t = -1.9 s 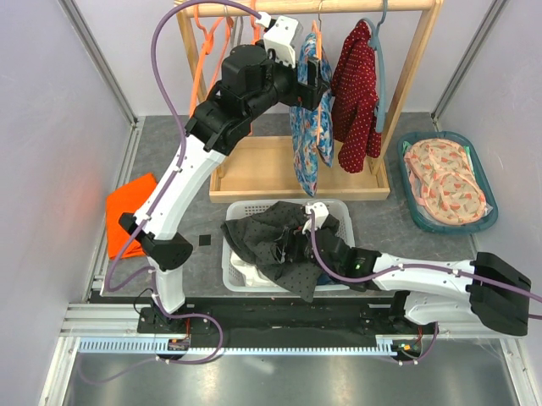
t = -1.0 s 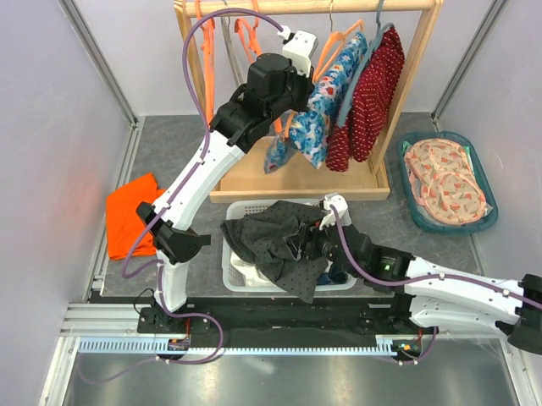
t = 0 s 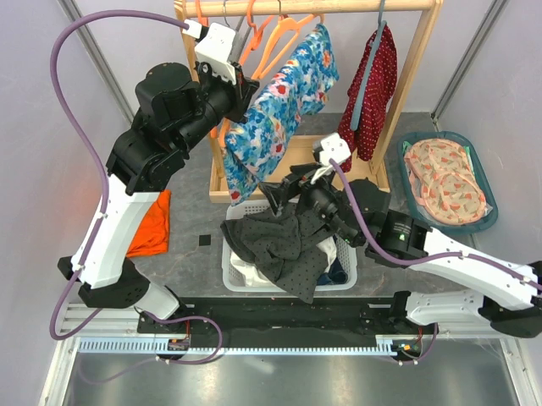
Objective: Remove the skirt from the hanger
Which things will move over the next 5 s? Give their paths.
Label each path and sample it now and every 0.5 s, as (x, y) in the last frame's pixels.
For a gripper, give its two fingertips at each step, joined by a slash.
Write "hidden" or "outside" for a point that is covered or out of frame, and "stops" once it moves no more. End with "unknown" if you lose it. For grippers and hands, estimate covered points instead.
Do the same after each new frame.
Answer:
blue floral skirt: (275, 114) (273, 116) (274, 114) (278, 114) (361, 112) (380, 194) (310, 195) (317, 201) (310, 211) (295, 221) (290, 234)
red polka-dot skirt: (370, 95) (351, 95) (356, 99) (355, 96) (354, 91) (351, 83) (349, 84) (351, 88) (338, 95) (348, 97) (346, 107)
light orange hanger: (268, 68) (267, 72) (266, 72) (266, 72) (270, 69) (275, 68) (271, 63) (260, 62) (251, 62) (255, 65) (254, 54)
blue-grey hanger: (369, 68) (370, 66) (378, 66) (379, 64) (377, 56) (376, 55) (372, 56) (373, 57) (366, 65) (365, 74) (354, 78)
robot's left gripper: (256, 82)/(256, 82) (257, 89)/(257, 89) (255, 89)/(255, 89) (255, 89)/(255, 89) (258, 84)/(258, 84) (265, 82)/(265, 82) (265, 79)/(265, 79) (249, 75)/(249, 75) (241, 72)/(241, 72) (246, 78)/(246, 78) (224, 72)/(257, 78)
robot's right gripper: (261, 184)/(289, 168) (241, 177)/(272, 159) (254, 157)/(281, 146) (275, 134)/(275, 134) (482, 61)/(482, 61) (352, 89)/(352, 89) (334, 106)/(334, 106) (328, 122)/(328, 122) (324, 134)/(324, 134) (295, 151)/(295, 151) (281, 210)/(281, 210)

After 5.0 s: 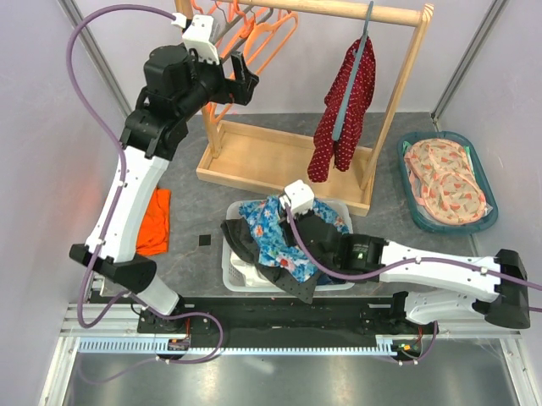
red polka-dot skirt: (346, 108) (349, 101) (350, 106) (347, 103) (346, 105) (347, 103) (347, 103) (336, 92) (315, 99) (306, 106) (305, 124)
blue-grey hanger: (352, 78) (349, 74) (350, 71) (349, 67) (348, 67) (347, 66) (347, 66) (331, 55) (309, 59) (293, 70) (292, 86)
robot's left gripper: (224, 72)/(257, 78) (240, 69)/(273, 81) (271, 64)/(305, 79) (283, 68)/(316, 83) (296, 69)/(329, 86) (311, 74)/(340, 92) (323, 85)/(325, 87) (306, 70)/(309, 71) (284, 82)/(286, 83) (263, 95)/(265, 97) (263, 110)/(265, 112)
robot's right gripper: (281, 215)/(281, 215) (278, 253)/(278, 253) (264, 257)/(289, 249) (263, 250)/(282, 238) (293, 229)/(298, 228) (280, 243)/(291, 239) (294, 238)/(305, 233) (293, 219)/(316, 210) (277, 167)/(313, 154) (266, 152)/(300, 139) (288, 137)/(288, 137)

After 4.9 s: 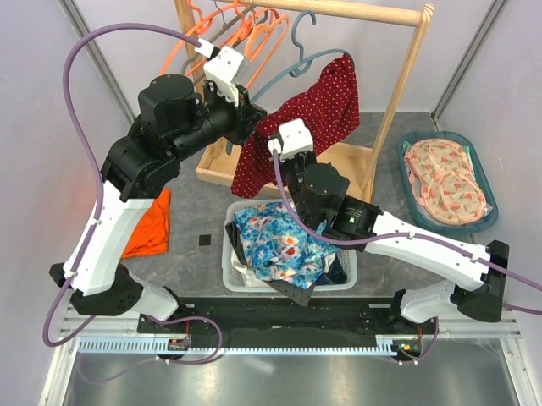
red polka-dot skirt: (301, 125) (343, 110) (455, 189) (325, 183) (283, 214) (282, 226) (285, 229) (278, 239) stops
blue-grey hanger: (290, 86) (301, 86) (298, 78) (292, 54) (286, 46) (290, 51) (296, 53) (290, 56) (295, 53) (294, 56) (293, 58)
robot's left gripper: (263, 110)/(265, 112) (269, 111)/(271, 112) (272, 99)/(274, 101) (267, 75)/(269, 76) (268, 66)/(270, 67) (271, 79)/(274, 80) (254, 83)/(286, 97) (223, 110)/(256, 127) (222, 144)/(252, 161) (221, 150)/(250, 167) (219, 149)/(249, 165)
robot's right gripper: (287, 137)/(287, 137) (403, 87)/(403, 87) (466, 93)/(466, 93) (351, 120)/(351, 120) (292, 165)/(292, 165) (305, 180)/(305, 180) (311, 185)/(311, 185) (292, 220)/(292, 220) (288, 246)/(288, 246) (280, 242)/(308, 237) (299, 233)/(325, 223)

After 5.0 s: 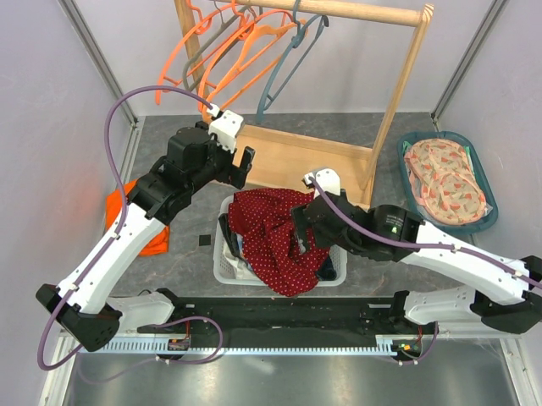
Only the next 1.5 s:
robot's left gripper: (219, 149)/(249, 165) (215, 147)/(245, 163) (207, 145)/(238, 159) (206, 145)/(237, 160)
robot's right gripper: (298, 234)/(326, 223) (289, 238)/(298, 233) (282, 241)/(310, 230) (305, 195)/(339, 186)

